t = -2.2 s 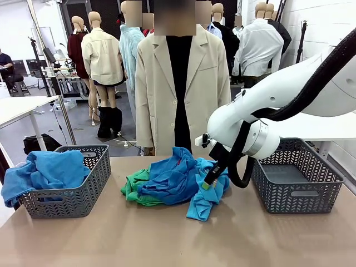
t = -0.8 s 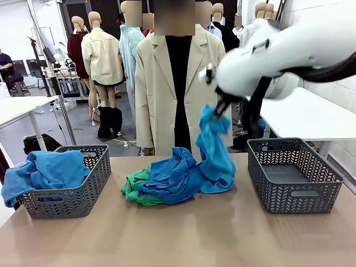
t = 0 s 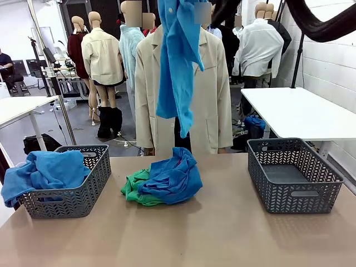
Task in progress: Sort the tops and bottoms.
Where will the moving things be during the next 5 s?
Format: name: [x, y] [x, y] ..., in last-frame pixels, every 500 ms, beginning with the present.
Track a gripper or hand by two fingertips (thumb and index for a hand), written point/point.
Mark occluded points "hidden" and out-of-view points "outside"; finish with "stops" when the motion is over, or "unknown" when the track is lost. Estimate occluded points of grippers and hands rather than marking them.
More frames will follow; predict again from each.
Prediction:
light blue polo shirt: [179, 50] [168, 60] [171, 56] [171, 57] [171, 57] [171, 58] [163, 62] [122, 81] [92, 97] [103, 101] [97, 103]
hand on the left: [152, 157]/[148, 162] [151, 157]/[147, 162] [150, 157]/[146, 162] [107, 138]/[99, 142] [75, 117]/[64, 121] [75, 119]/[65, 124] [78, 117]/[70, 123] [84, 115]/[75, 121] stops
hand on the right: [219, 158]/[222, 163] [219, 158]/[221, 163] [218, 158]/[221, 163] [216, 157]/[219, 162] [214, 156]/[216, 161] [211, 155]/[213, 160] [211, 155]/[213, 160] [216, 155]/[219, 160] [217, 155]/[220, 160] stops
robot's right gripper: outside outside outside outside outside outside outside [121, 4]/[119, 6] [93, 8]/[91, 9] [95, 9]/[93, 10] [99, 15]/[96, 16]

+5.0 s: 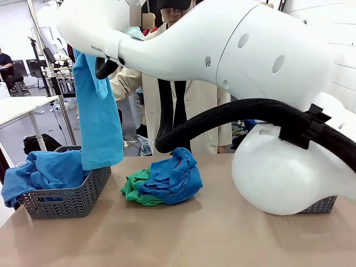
light blue polo shirt: [97, 103] [87, 111] [56, 123] [41, 150] [46, 160] [58, 164] [61, 165] stops
hand on the left: [86, 115]/[77, 120] [85, 115]/[76, 120] [85, 115]/[76, 120] [85, 116]/[76, 121] [83, 116]/[75, 121] [82, 117]/[73, 122] [83, 117]/[74, 122] [84, 117]/[75, 122] [86, 117]/[77, 122] [88, 118]/[79, 123] [131, 149]/[126, 155]
robot's right gripper: [99, 15]/[96, 16] [82, 42]/[79, 41] [35, 38]/[32, 37] [40, 86]/[37, 84] [73, 135]/[71, 134] [84, 168]/[82, 168] [83, 165]/[76, 164] [84, 147]/[60, 147] [89, 138]/[59, 139] [87, 140]/[57, 141] [90, 133]/[61, 135]

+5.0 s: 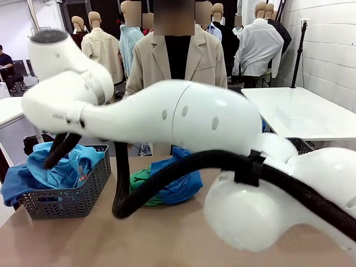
hand on the left: [131, 149]/[126, 155] [145, 157]/[141, 161] [150, 157]/[146, 162] stops
robot's left gripper: outside outside outside outside outside outside outside [45, 95]/[27, 92] [58, 101]/[41, 99] [105, 141]/[92, 134] [152, 156]/[140, 143]
robot's right gripper: [90, 133]/[61, 135] [165, 75]/[138, 86] [246, 42]/[214, 65] [229, 56]/[200, 76] [326, 64]/[291, 78] [316, 116]/[284, 118] [312, 117]/[280, 120] stops

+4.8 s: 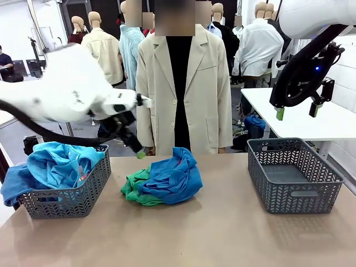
dark blue sweatshirt: [173, 179] [173, 179] [173, 179] [173, 179] [174, 179] [175, 179] [175, 179] [172, 162] [170, 127] [169, 98] [170, 81]
hand on the left: [152, 156]/[149, 161] [152, 156]/[149, 161] [152, 156]/[149, 161] [152, 156]/[149, 161] [153, 156]/[149, 161] [154, 156]/[150, 161] [154, 156]/[150, 161] [154, 156]/[150, 161] [154, 156]/[150, 161] [147, 156]/[142, 160] [137, 155]/[130, 159]
robot's left gripper: [140, 157]/[128, 146] [156, 155]/[143, 142] [164, 162]/[152, 148] [181, 176]/[171, 162] [183, 181]/[174, 167] [184, 178]/[178, 169] [183, 175]/[181, 173] [180, 155]/[180, 154] [168, 96]/[168, 95] [171, 27]/[169, 26] outside

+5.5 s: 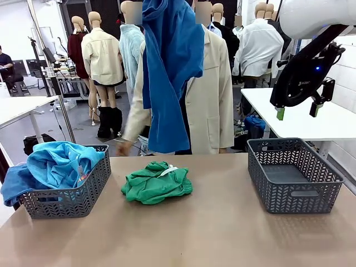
dark blue sweatshirt: [170, 64] [171, 65] [171, 65] [175, 68] [164, 67] [84, 67] [50, 85] [49, 101] [48, 117] [46, 141] [45, 161]
hand on the left: [126, 154]/[118, 157] [96, 129]/[87, 133] [81, 115]/[72, 122] [85, 115]/[76, 122] [89, 113]/[80, 119] [89, 112]/[80, 118] [88, 112]/[79, 117] [87, 112]/[77, 117] stops
hand on the right: [220, 157]/[223, 162] [215, 156]/[218, 161] [212, 155]/[215, 160] [214, 156]/[216, 161] [221, 155]/[224, 160] [220, 156]/[223, 161] [219, 156]/[222, 161] stops
robot's left gripper: outside outside outside outside outside outside [31, 8]/[29, 6] [36, 37]/[33, 35] [34, 33]/[31, 31] [31, 79]/[28, 78] [46, 132]/[44, 132]

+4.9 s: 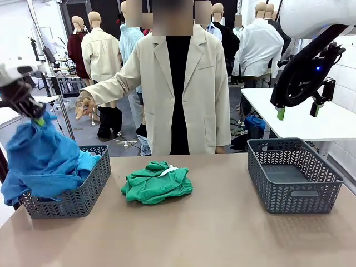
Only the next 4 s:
dark blue sweatshirt: [44, 160] [46, 164] [48, 167] stops
hand on the left: [86, 113]/[76, 119] [85, 114]/[76, 120] [85, 114]/[76, 121] [89, 116]/[80, 124] [93, 119]/[85, 127] [97, 122]/[90, 131] [136, 151]/[131, 156] [149, 155]/[145, 160] [153, 156]/[149, 161]
robot's left gripper: [41, 123]/[39, 123] [54, 146]/[52, 146] [57, 138]/[47, 136] [47, 111]/[28, 107] [43, 103]/[20, 99] stops
robot's right gripper: [313, 117]/[281, 119] [313, 117]/[281, 119] [313, 117]/[281, 119] [313, 117]/[281, 119] [313, 117]/[281, 119] [313, 117]/[281, 119] [264, 118]/[238, 121] [200, 132]/[177, 134] [194, 137]/[171, 140]

